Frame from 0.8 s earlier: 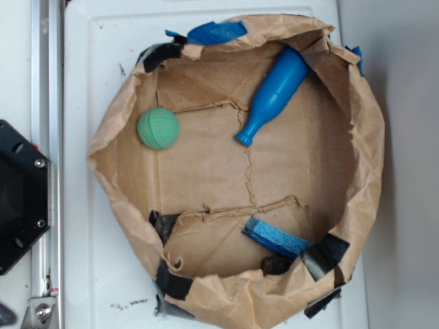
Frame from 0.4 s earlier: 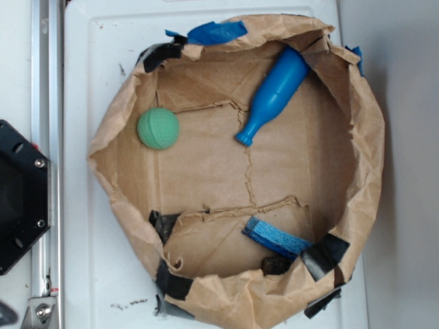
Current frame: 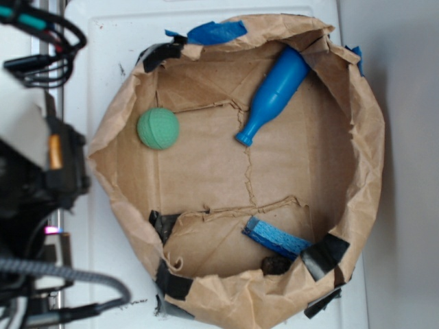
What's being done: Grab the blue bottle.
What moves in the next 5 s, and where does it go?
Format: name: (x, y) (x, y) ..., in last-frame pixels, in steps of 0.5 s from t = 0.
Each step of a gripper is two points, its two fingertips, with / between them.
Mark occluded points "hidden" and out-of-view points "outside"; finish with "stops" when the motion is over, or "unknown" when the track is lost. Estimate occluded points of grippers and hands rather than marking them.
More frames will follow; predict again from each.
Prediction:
robot's right gripper: (52, 160)/(53, 267) (113, 173)/(125, 271) (177, 162)/(206, 250) (187, 157)/(221, 242) (217, 140)/(254, 207) (233, 131)/(266, 191) (262, 120)/(293, 178) (273, 110)/(309, 163) (267, 101)/(305, 151) (267, 92)/(303, 139) (266, 93)/(297, 133)

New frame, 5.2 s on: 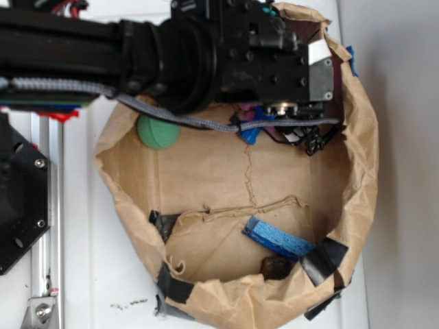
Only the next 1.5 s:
blue plastic bottle: (275, 90) (269, 102) (245, 133) (235, 154)
robot's right gripper: (268, 94)/(297, 131) (261, 100)/(288, 137) (227, 127)/(244, 178) (222, 152)/(227, 210)

